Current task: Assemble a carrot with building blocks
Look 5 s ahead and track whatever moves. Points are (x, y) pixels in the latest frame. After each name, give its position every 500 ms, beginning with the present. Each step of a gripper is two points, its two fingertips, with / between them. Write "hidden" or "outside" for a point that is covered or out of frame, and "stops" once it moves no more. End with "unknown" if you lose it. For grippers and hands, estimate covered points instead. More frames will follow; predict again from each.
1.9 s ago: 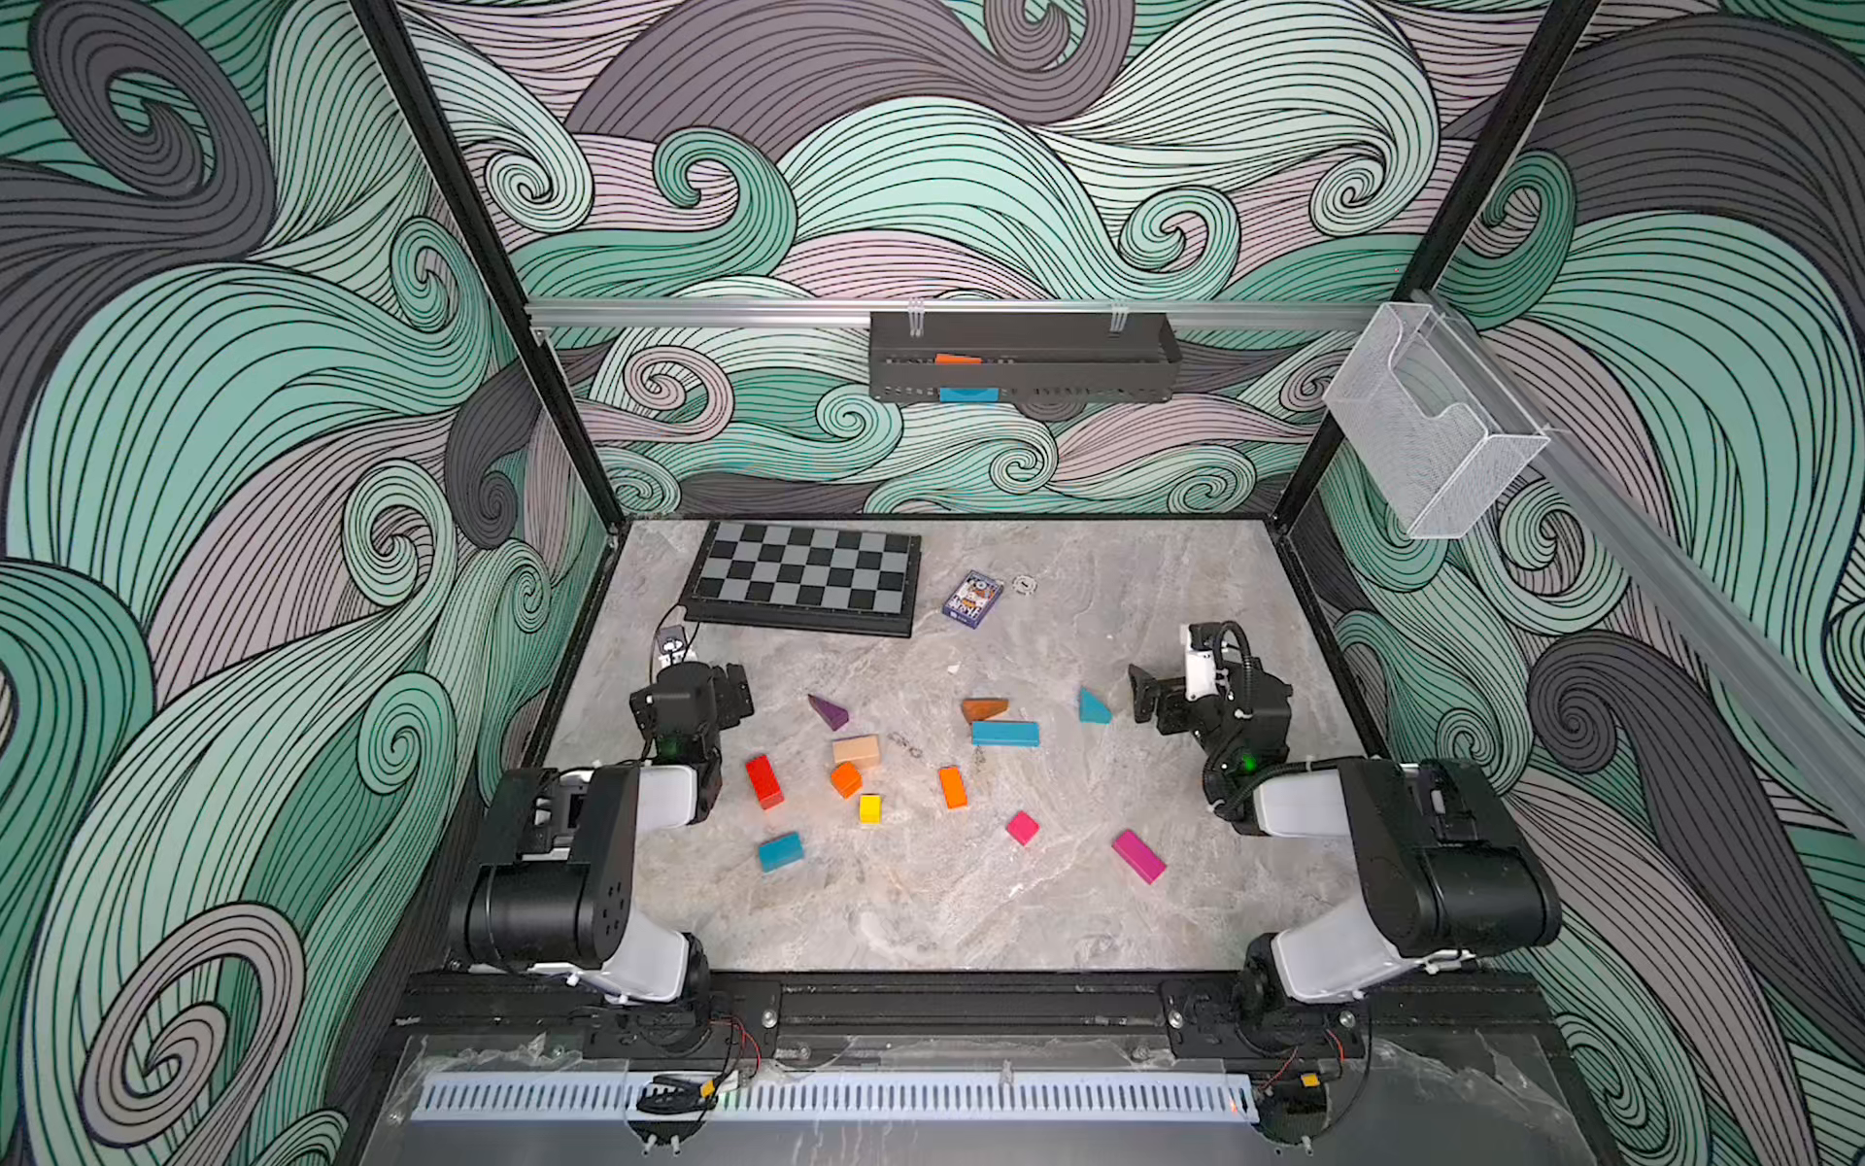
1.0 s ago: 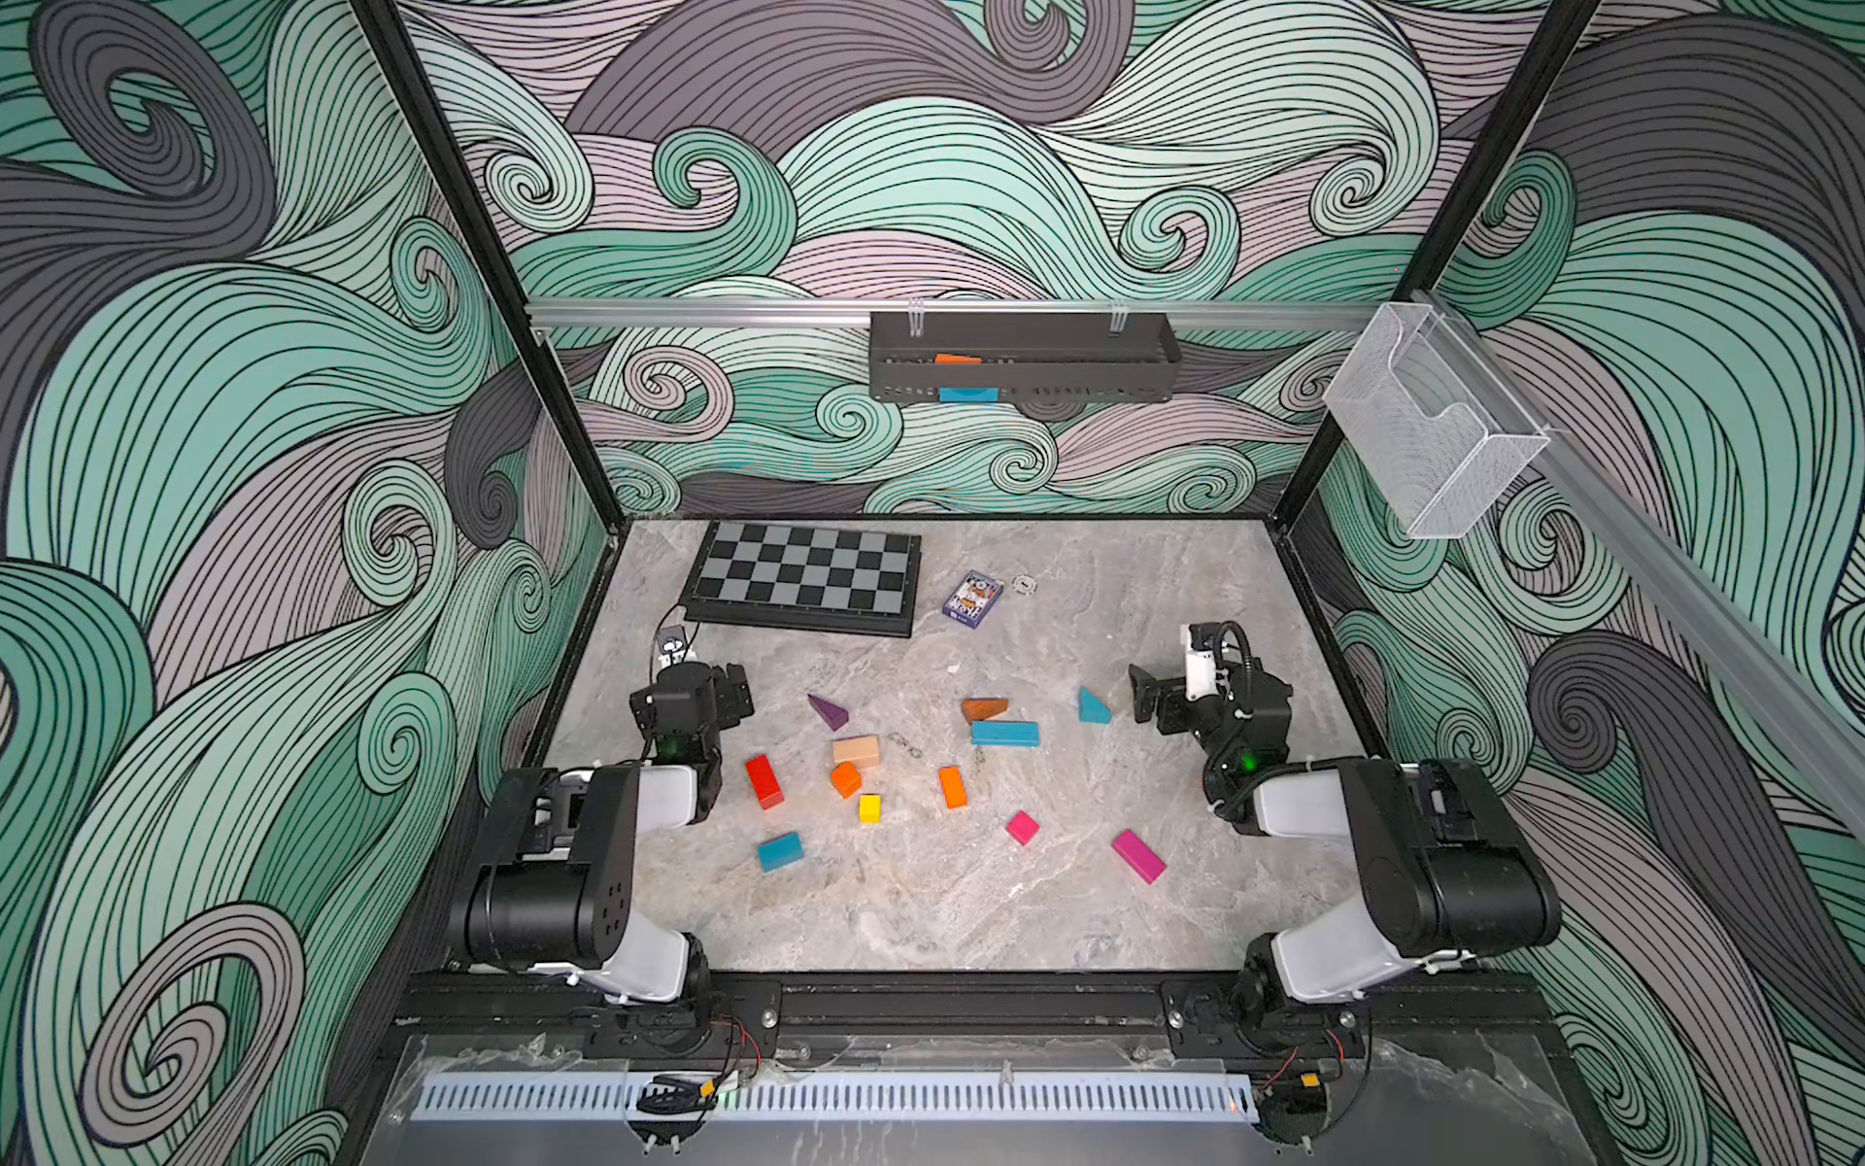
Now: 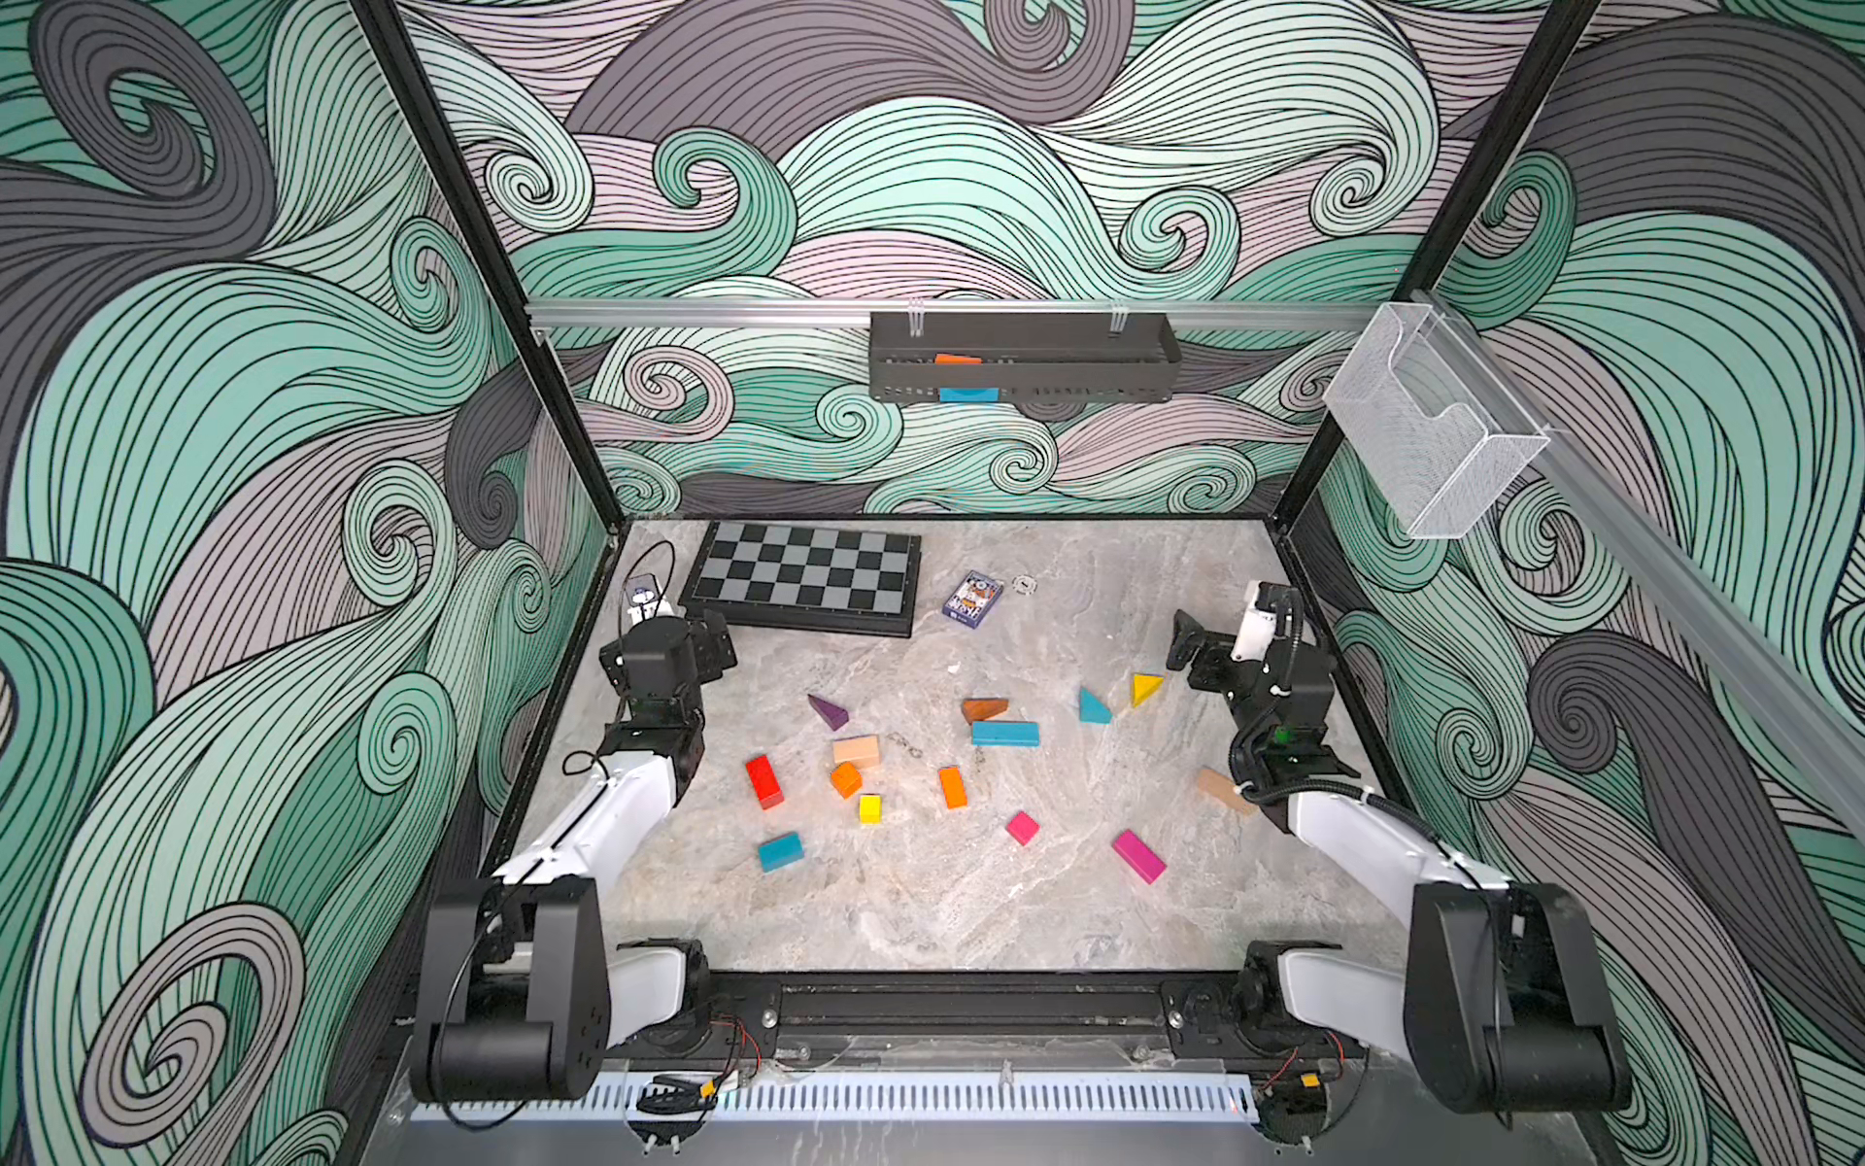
left gripper: (659, 653)/(717, 653) (701, 638)/(751, 649) (755, 650)/(795, 674) (774, 662)/(806, 690) (788, 668)/(815, 697) (798, 664)/(822, 695) stops
right gripper: (1171, 668)/(1180, 624) (1132, 654)/(1148, 622) (1070, 681)/(1092, 654) (1074, 690)/(1105, 674) (1074, 704)/(1112, 694) (1076, 713)/(1111, 703) (1080, 712)/(1109, 701) (1074, 706)/(1100, 693) (1062, 697)/(1089, 681) (1082, 668)/(1117, 657) (1129, 691)/(1165, 692)

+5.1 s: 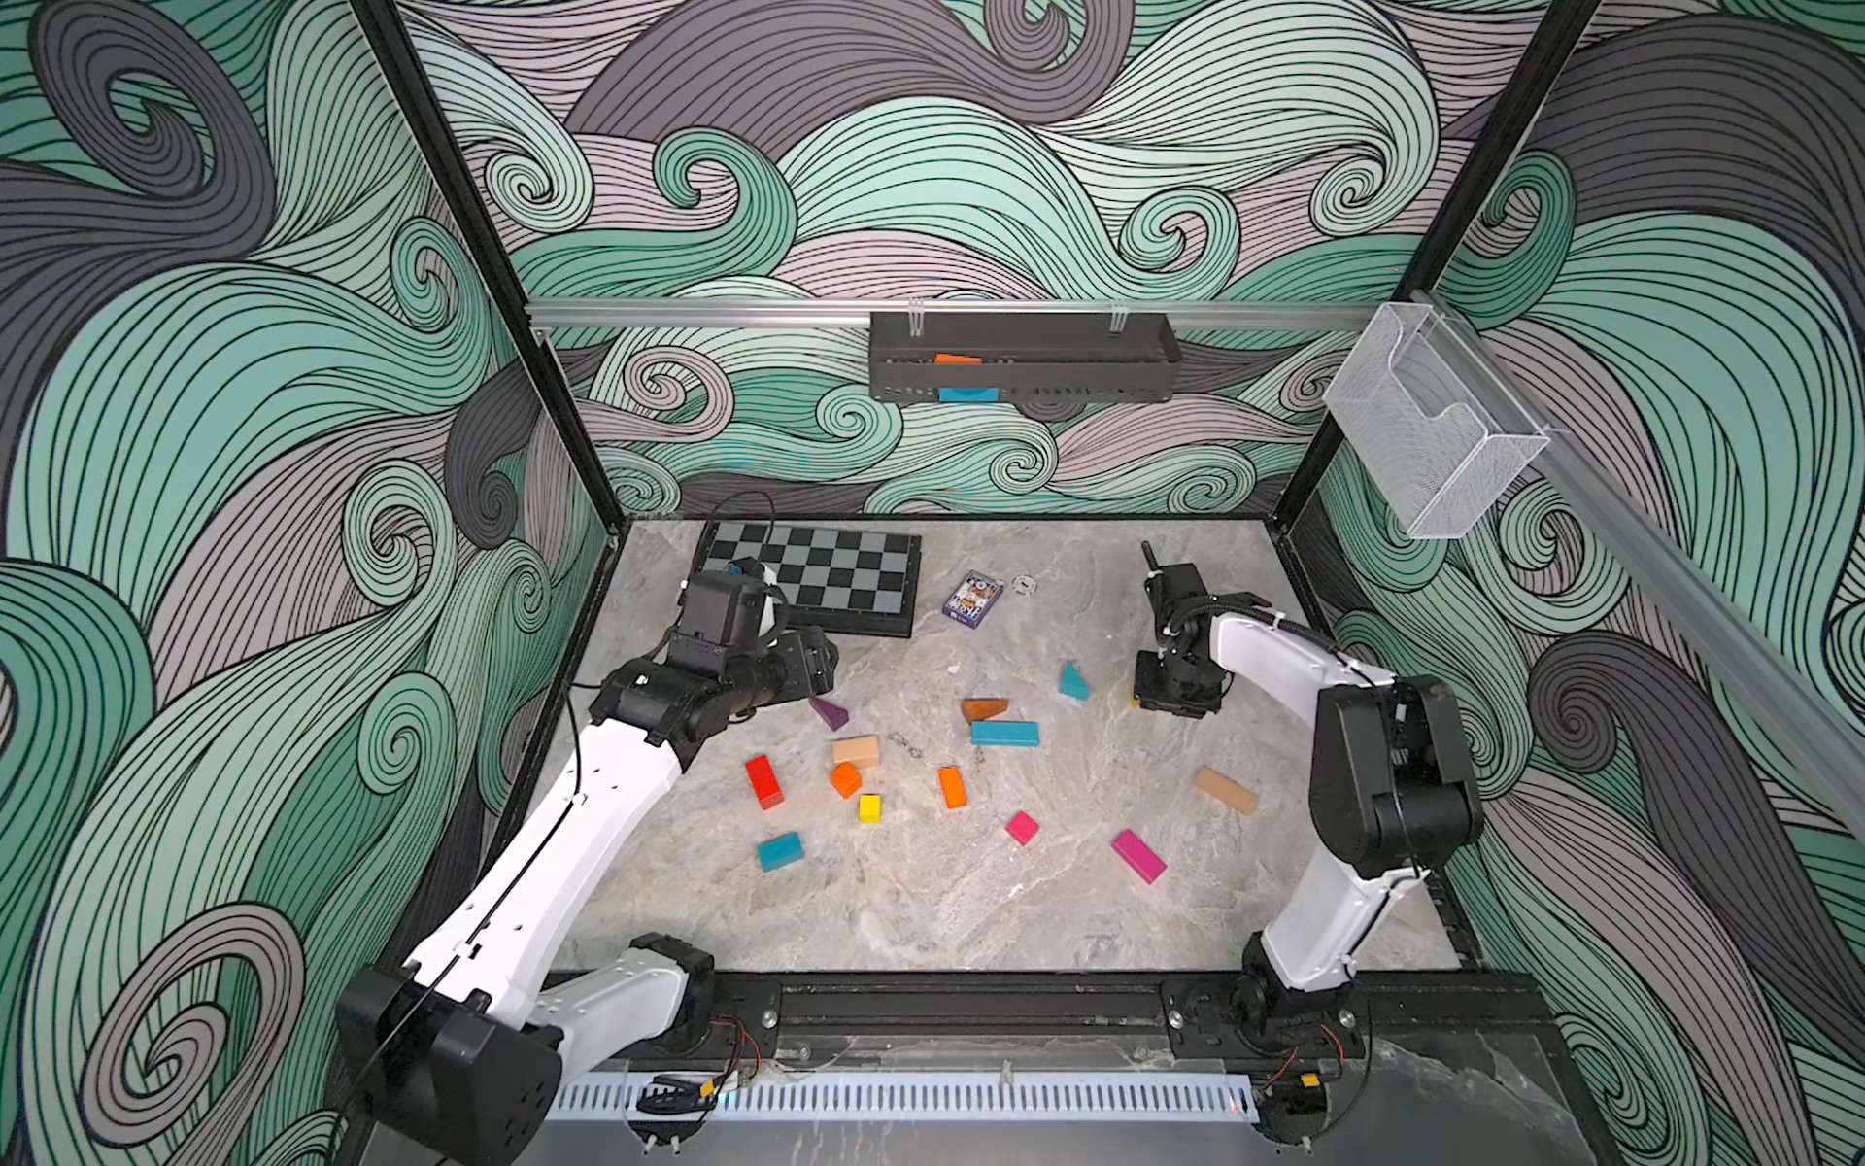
left gripper: (807, 662)/(830, 694) (836, 670)/(851, 705) (844, 670)/(856, 705) (847, 670)/(859, 708) (850, 670)/(861, 708) (851, 670)/(863, 708) (853, 669)/(864, 707) (854, 668)/(866, 705) (842, 675)/(851, 715) stops
right gripper: (1139, 700)/(1174, 703) (1125, 685)/(1157, 691) (1113, 673)/(1152, 679) (1148, 656)/(1186, 669) (1139, 675)/(1176, 684) (1108, 693)/(1148, 697) (1067, 699)/(1112, 698) (1026, 705)/(1075, 700) (989, 727)/(1049, 719) (973, 736)/(1041, 730) (970, 733)/(1040, 732)

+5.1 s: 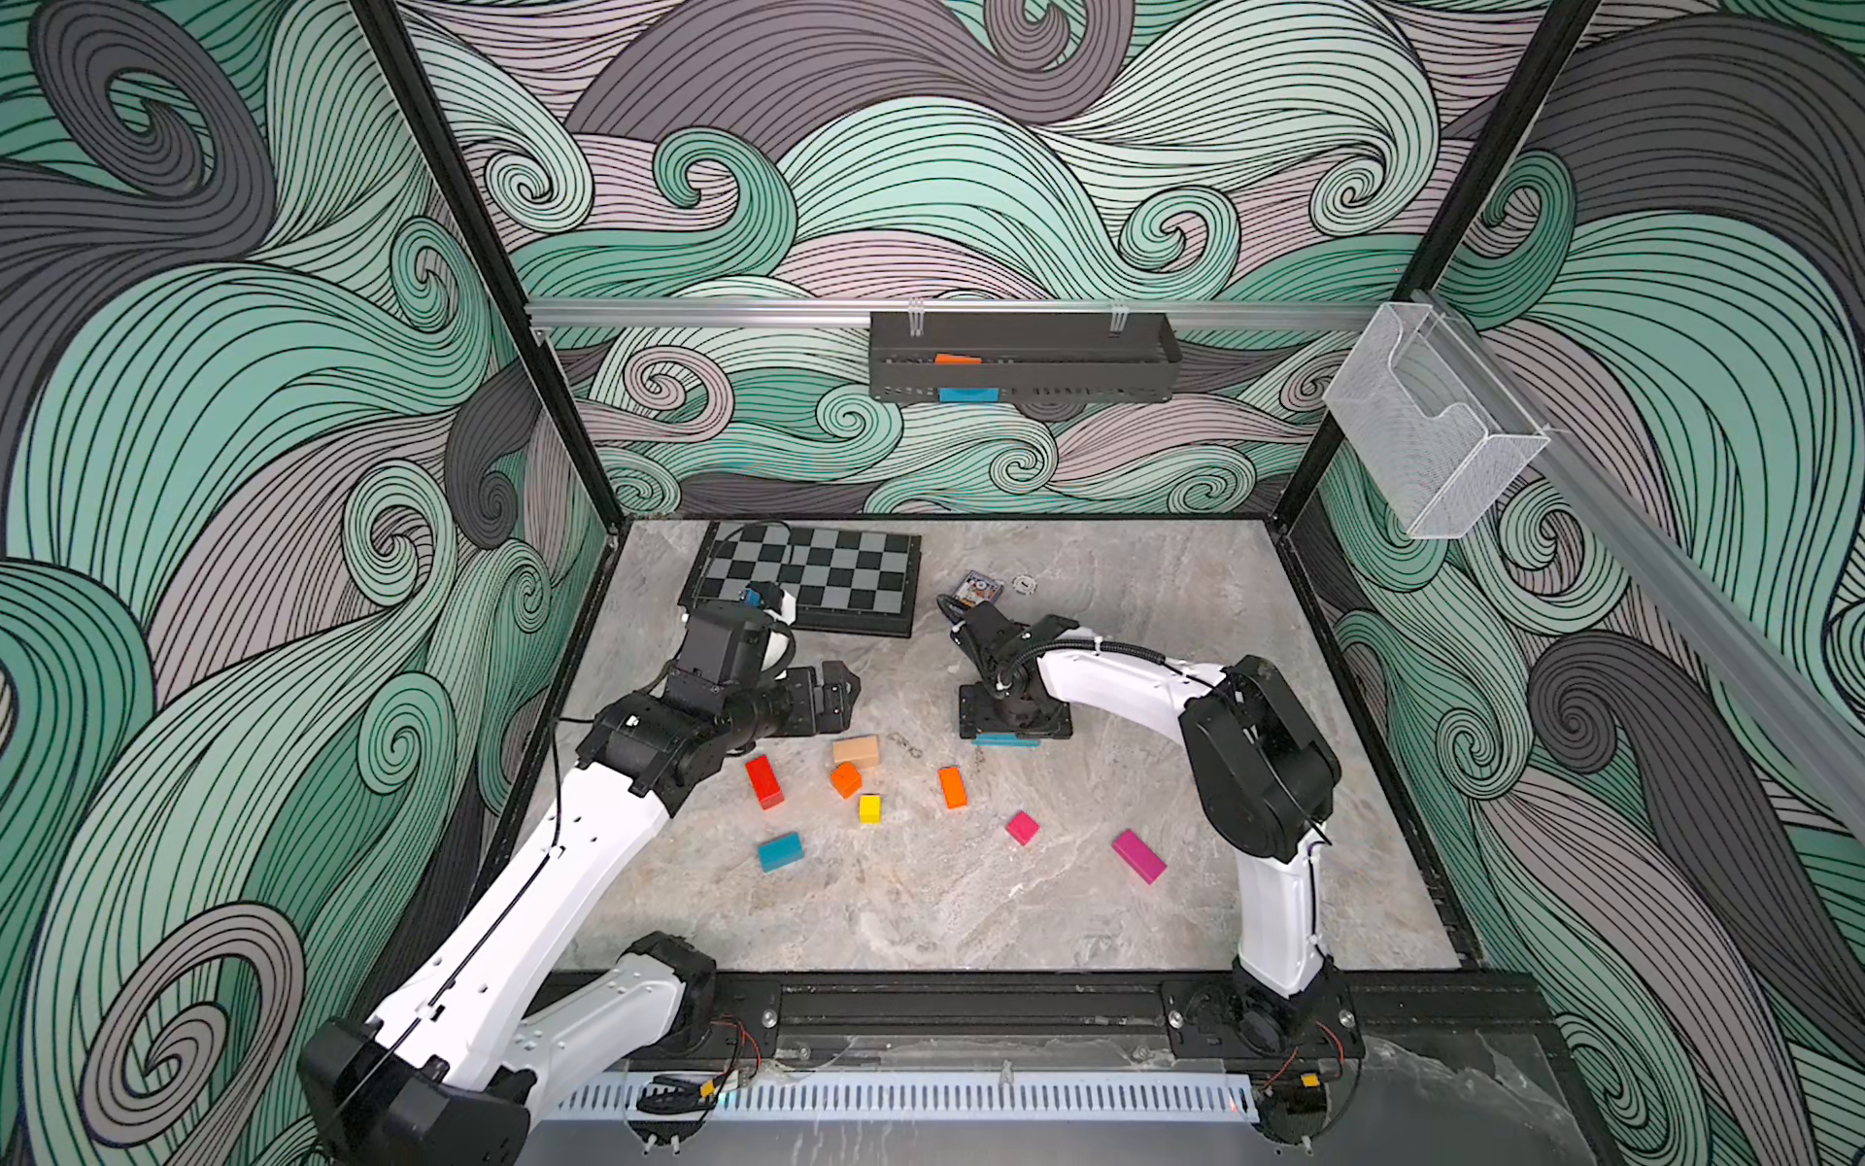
long teal block: (1005, 732) hidden hidden hidden hidden (1096, 697) stops
right gripper: (970, 732)/(1040, 732) (983, 734)/(1052, 730) (996, 736)/(1064, 728) (1008, 737)/(1075, 726) (1036, 719)/(1103, 711) (1064, 700)/(1131, 697) stops

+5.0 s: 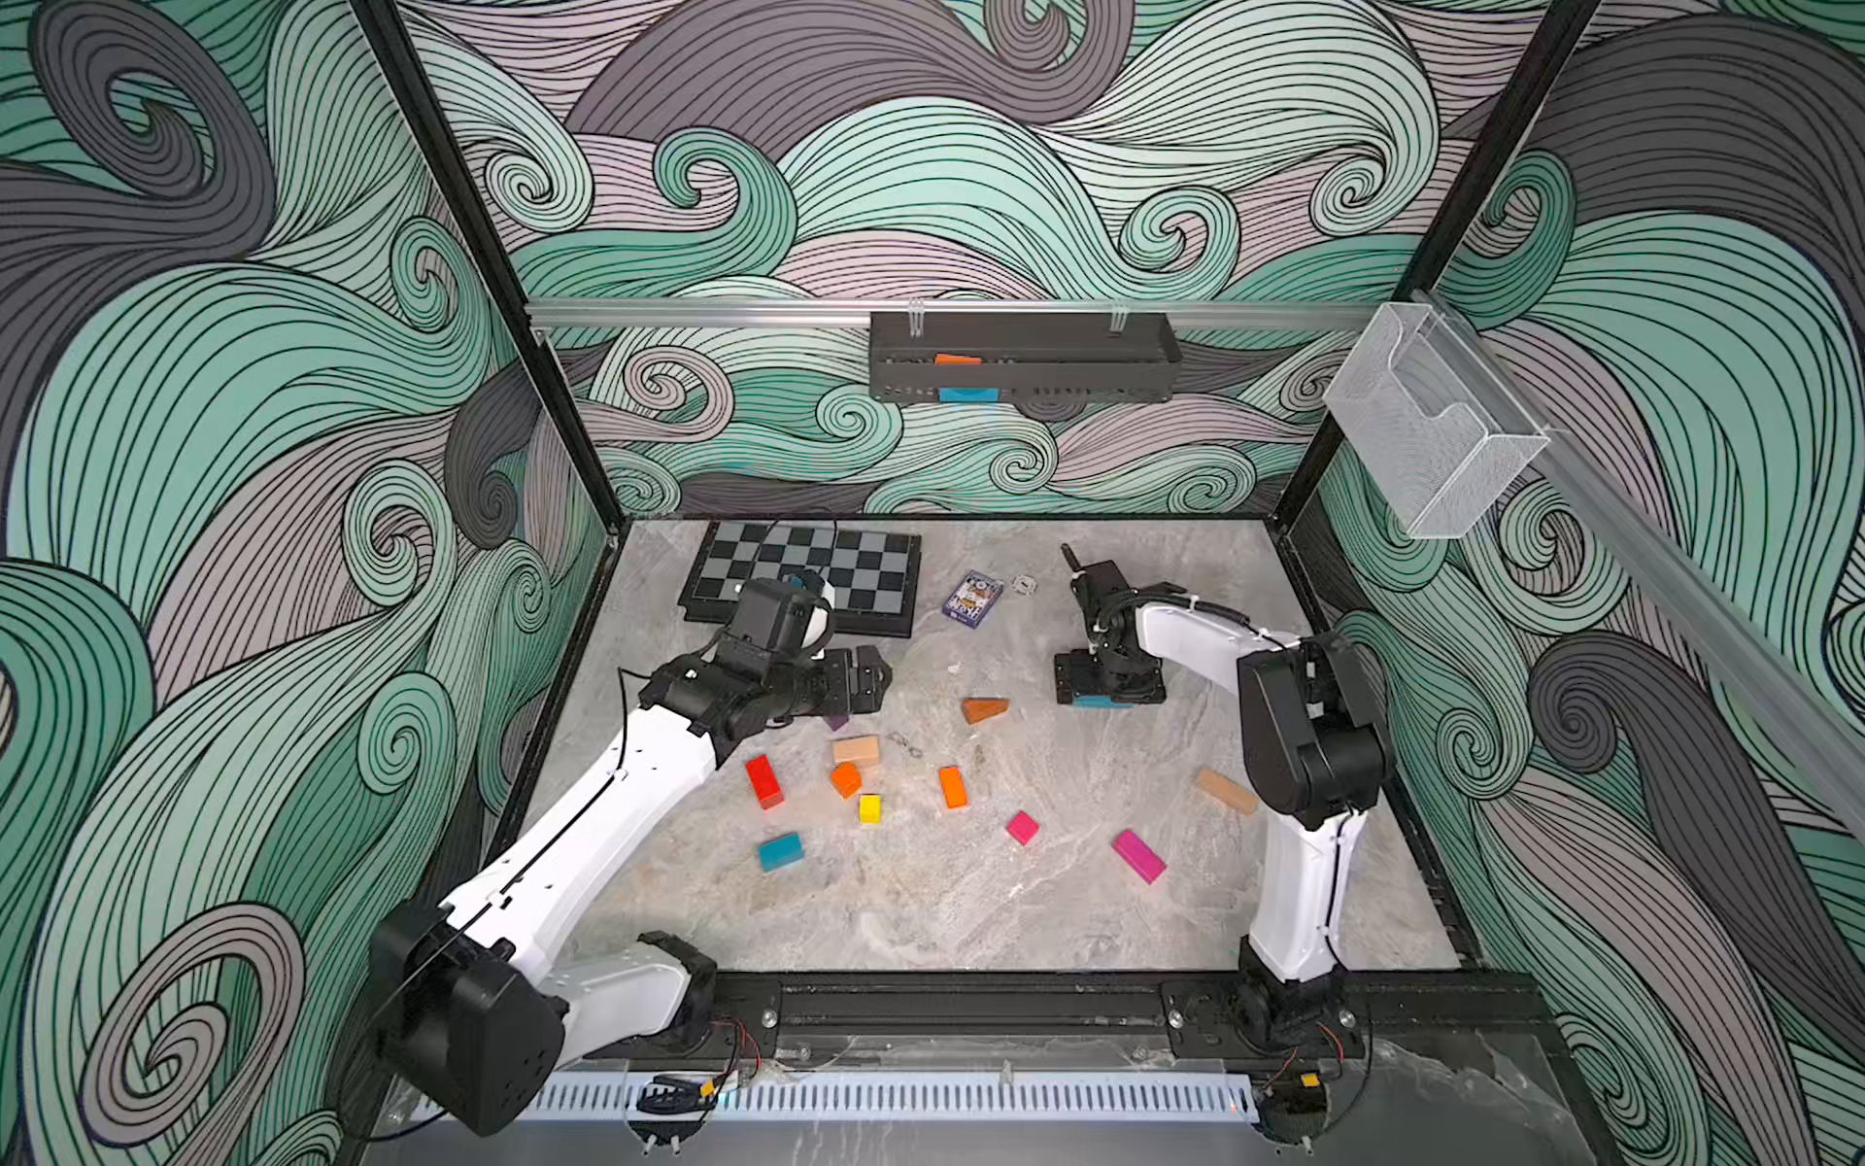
right gripper: (1064, 700)/(1134, 697) (1064, 698)/(1134, 697) (1064, 697)/(1134, 697) (1063, 696)/(1135, 696) (1061, 694)/(1138, 694) (1068, 694)/(1143, 696) (1087, 696)/(1152, 700) (1121, 708)/(1182, 723) (1178, 737)/(1246, 774) (1189, 750)/(1261, 791) (1189, 758)/(1265, 799)

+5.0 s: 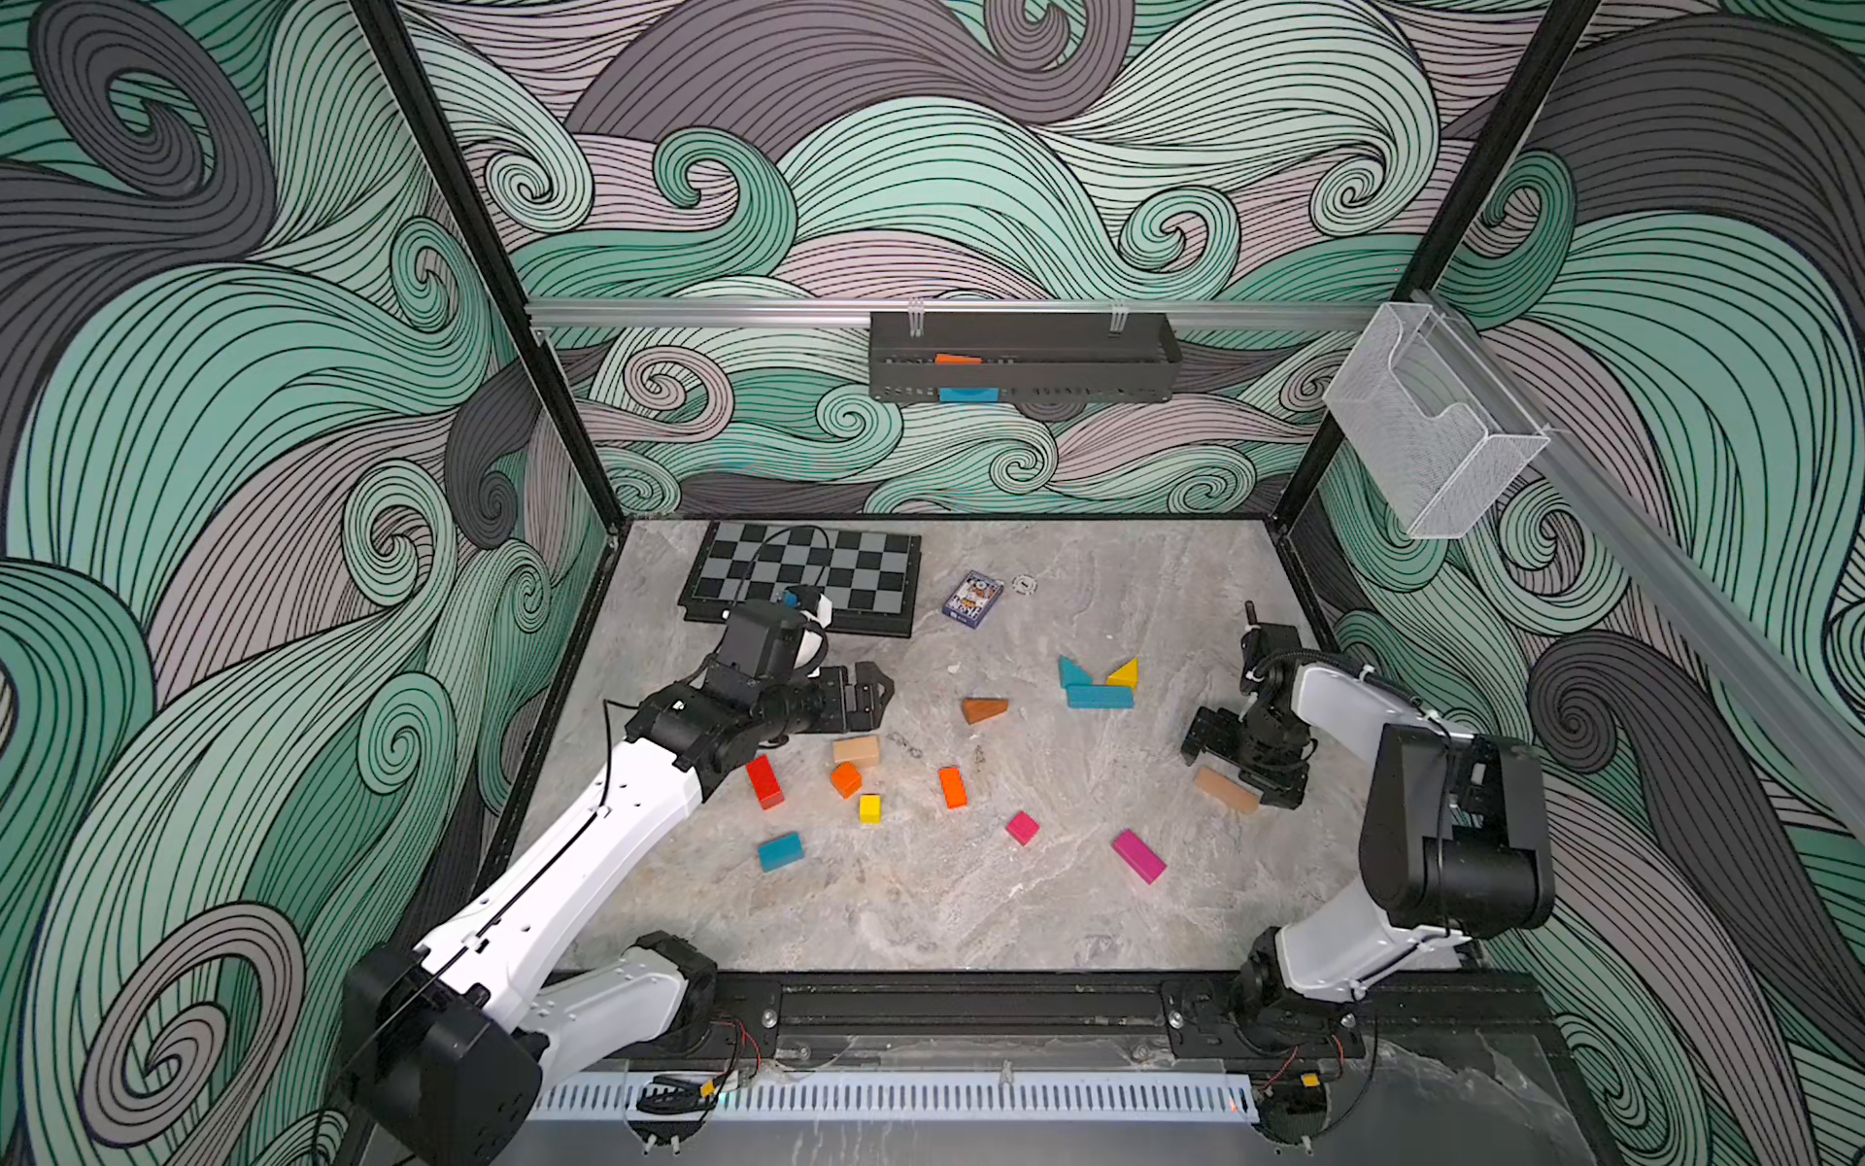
long tan block: (1224, 790) (1224, 790) (1197, 775) (1128, 735) (1104, 722) stops
left gripper: (877, 688)/(877, 729) (880, 685)/(880, 726) (881, 682)/(882, 722) (886, 667)/(889, 705) (889, 665)/(892, 703) (889, 665)/(892, 703) (915, 689)/(911, 727) (948, 721)/(935, 757) (981, 752)/(960, 787) (1055, 822)/(1027, 857) (1113, 866)/(1084, 901)
right gripper: (1189, 758)/(1265, 799) (1198, 772)/(1256, 807) (1165, 761)/(1229, 787) (1099, 737)/(1163, 737) (1075, 725)/(1139, 723) (1070, 721)/(1137, 720) (1078, 714)/(1140, 715) (1089, 706)/(1143, 710) (1099, 698)/(1147, 704) (1120, 688)/(1158, 697) (1131, 679)/(1163, 689)

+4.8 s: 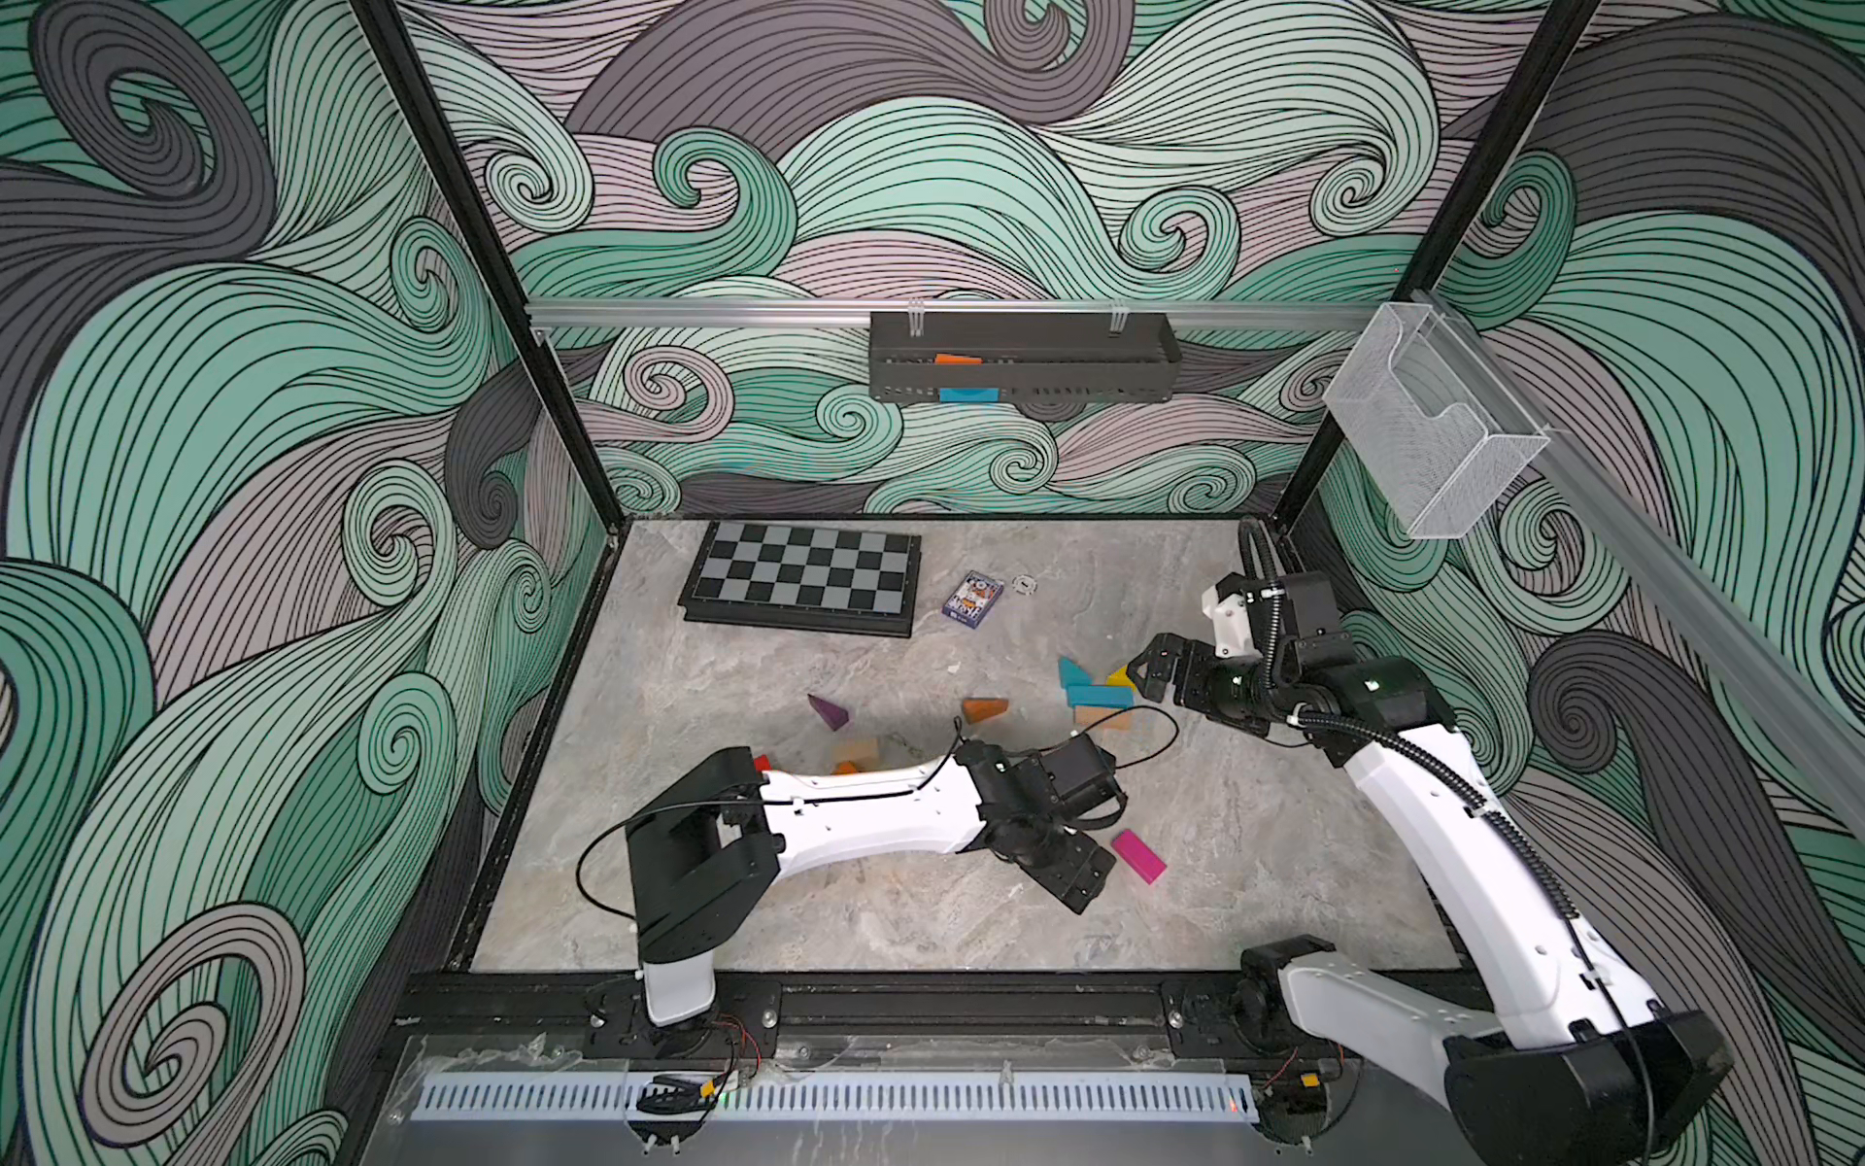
left gripper: (1101, 863)/(1072, 898) (1131, 872)/(1101, 907) (1157, 869)/(1128, 904) (1161, 857)/(1132, 890) (1153, 845)/(1125, 870) (1145, 838)/(1126, 858) (1131, 800)/(1116, 821) (1116, 762)/(1106, 785) (1104, 732)/(1099, 755) stops
right gripper: (1134, 682)/(1166, 691) (1128, 673)/(1160, 685) (1128, 668)/(1160, 679) (1123, 667)/(1155, 679) (1115, 665)/(1148, 679) (1113, 663)/(1145, 678) (1112, 654)/(1144, 670) (1111, 645)/(1143, 662) stops

